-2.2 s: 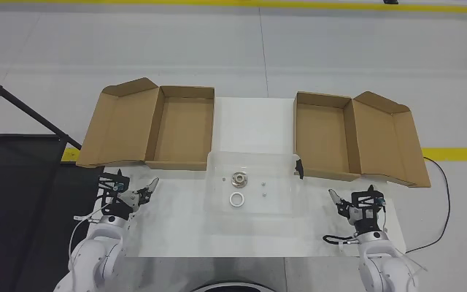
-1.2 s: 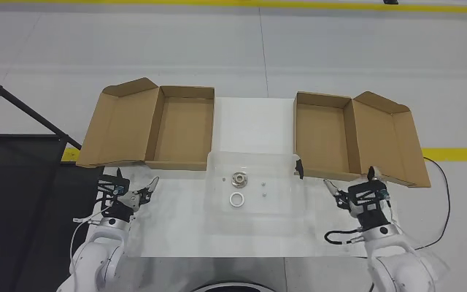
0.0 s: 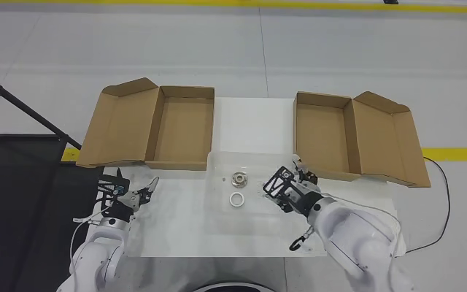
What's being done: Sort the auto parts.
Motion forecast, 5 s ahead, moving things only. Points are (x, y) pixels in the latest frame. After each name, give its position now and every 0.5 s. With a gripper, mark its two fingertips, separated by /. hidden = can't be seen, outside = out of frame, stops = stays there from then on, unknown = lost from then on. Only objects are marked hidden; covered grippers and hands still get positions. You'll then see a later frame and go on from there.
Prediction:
small silver screw: (263, 184) (263, 184) (263, 184) (263, 184) (263, 184) hidden (269, 161) (285, 141) (305, 116) (311, 112) hidden
right gripper: (264, 195)/(293, 161) (252, 196)/(271, 164) (255, 193)/(268, 169) (258, 190)/(266, 175) (261, 187)/(263, 181) (261, 179)/(262, 175) (267, 166)/(268, 162) (284, 143)/(286, 140) (304, 119)/(306, 115) (311, 113)/(313, 110) (319, 124)/(322, 121)

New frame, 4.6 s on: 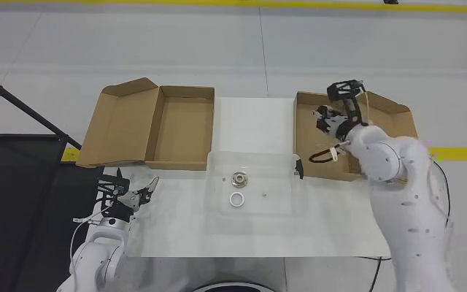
small silver screw: (314, 113) hidden hidden hidden hidden hidden hidden (320, 137) stops
right gripper: (314, 115)/(316, 112) (320, 126)/(323, 124) (320, 134)/(323, 132) (318, 138)/(324, 134) (310, 136)/(325, 128) (300, 133)/(326, 120) (285, 150)/(313, 128) (267, 184)/(291, 152) (262, 196)/(282, 166) (260, 198)/(273, 180) (260, 197)/(266, 188)

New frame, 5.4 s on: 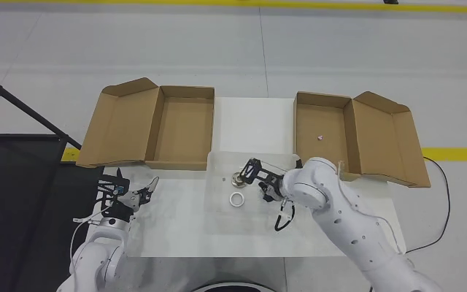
small silver screw: (261, 191) (267, 150) (295, 123) (312, 118) (321, 128) hidden hidden hidden (323, 149) stops
left gripper: (119, 168)/(159, 177) (119, 168)/(159, 177) (119, 168)/(159, 177) (119, 168)/(159, 177) (119, 168)/(159, 177) (119, 168)/(159, 177) (119, 168)/(159, 177) (116, 165)/(157, 175) (113, 148)/(155, 167) (153, 134)/(184, 169) (176, 132)/(198, 172)
right gripper: (260, 192)/(263, 188) (267, 151)/(269, 148) (296, 125)/(297, 121) (312, 120)/(314, 117) (320, 132)/(323, 129) (321, 141)/(325, 137) (321, 150)/(327, 146) (314, 142)/(335, 135) (303, 140)/(338, 122) (305, 164)/(338, 134) (313, 174)/(344, 141)

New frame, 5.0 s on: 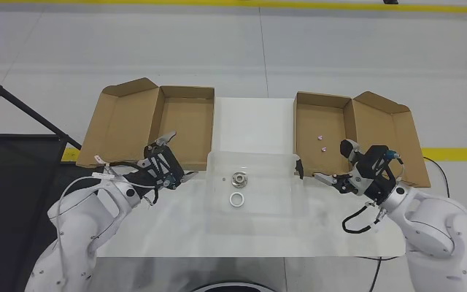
metal flange hub: (239, 180) (239, 180) (239, 180) (239, 180) (239, 180) (239, 180) (239, 180) (239, 180) (244, 175) (243, 163) (242, 150)
left gripper: (176, 132)/(198, 172) (209, 146)/(219, 186) (233, 158)/(237, 193) (235, 170)/(238, 198) (237, 171)/(238, 194) (239, 170)/(238, 188) (240, 174)/(239, 184) (240, 174)/(239, 183) (244, 170)/(244, 179) (243, 158)/(244, 167) (242, 145)/(244, 155)
right gripper: (313, 174)/(344, 141) (314, 192)/(339, 153) (319, 201)/(344, 159) stops

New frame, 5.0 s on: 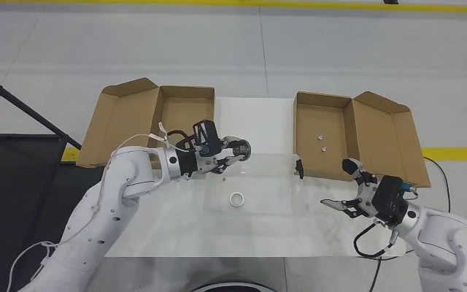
metal flange hub: (242, 150) (250, 142) (255, 124) (225, 112) (196, 110) (180, 108) (174, 121) (176, 123) (180, 127) hidden hidden
left gripper: (242, 145)/(244, 155) (249, 137)/(251, 147) (253, 118)/(256, 129) (223, 107)/(228, 115) (195, 106)/(200, 113) (176, 104)/(182, 109) (169, 118)/(175, 122) (172, 120)/(180, 124) (174, 122)/(186, 127) (177, 113)/(200, 125) (182, 99)/(220, 120)

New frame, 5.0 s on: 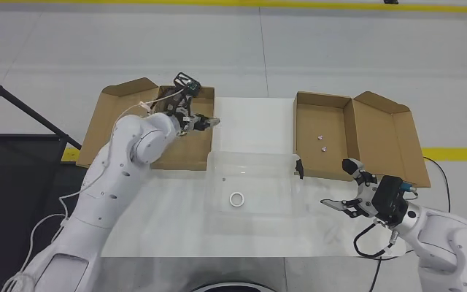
white ring: (236, 199) (236, 199) (236, 199) (236, 199) (236, 199) (237, 198) (238, 197) (239, 195) (246, 183) (258, 164) (268, 147)
left gripper: (182, 99)/(220, 120) (219, 128)/(242, 162) (242, 159)/(250, 196) (242, 167)/(251, 199) (239, 176)/(247, 199) (237, 181)/(243, 197) (237, 185)/(242, 196) (237, 188)/(241, 195) (245, 176)/(247, 181) (257, 154)/(258, 158) (265, 137)/(266, 141)

